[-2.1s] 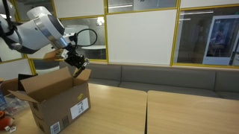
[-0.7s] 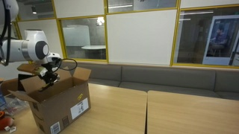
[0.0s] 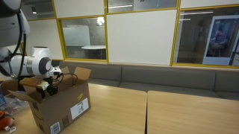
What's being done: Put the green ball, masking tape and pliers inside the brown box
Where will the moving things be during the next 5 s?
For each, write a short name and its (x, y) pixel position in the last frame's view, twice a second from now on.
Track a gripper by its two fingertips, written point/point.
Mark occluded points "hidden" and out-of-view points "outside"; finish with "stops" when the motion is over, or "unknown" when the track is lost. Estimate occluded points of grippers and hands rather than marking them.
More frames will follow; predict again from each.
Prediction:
brown cardboard box: (58, 102) (59, 102) (64, 104) (78, 108) (97, 114) (108, 115) (120, 116) (129, 117) stops
gripper: (53, 99)/(45, 97) (59, 103)/(47, 102) (69, 107)/(57, 108) (84, 116)/(72, 117) (106, 124)/(94, 126) (131, 130)/(116, 132) (148, 118)/(133, 120) (141, 80)/(128, 85) (115, 62)/(104, 67) (97, 67)/(85, 69) (85, 82)/(73, 81)

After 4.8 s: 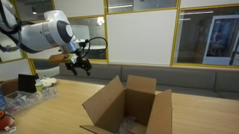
brown cardboard box: (130, 117) (130, 117) (131, 117) (143, 119) (155, 120) (169, 122) (191, 124) (211, 126) (221, 127) stops
gripper: (89, 75)/(77, 75) (81, 95)/(68, 93) (81, 116)/(68, 114) (100, 127)/(86, 131) outside outside outside outside outside (190, 120)/(173, 120) (156, 87)/(143, 88)

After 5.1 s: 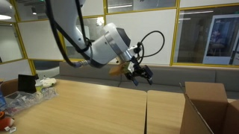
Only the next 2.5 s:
gripper: (151, 84)/(138, 85) (121, 66)/(106, 66) (102, 59)/(84, 57) (96, 66)/(74, 63) (93, 70)/(70, 69) (93, 70)/(69, 69)

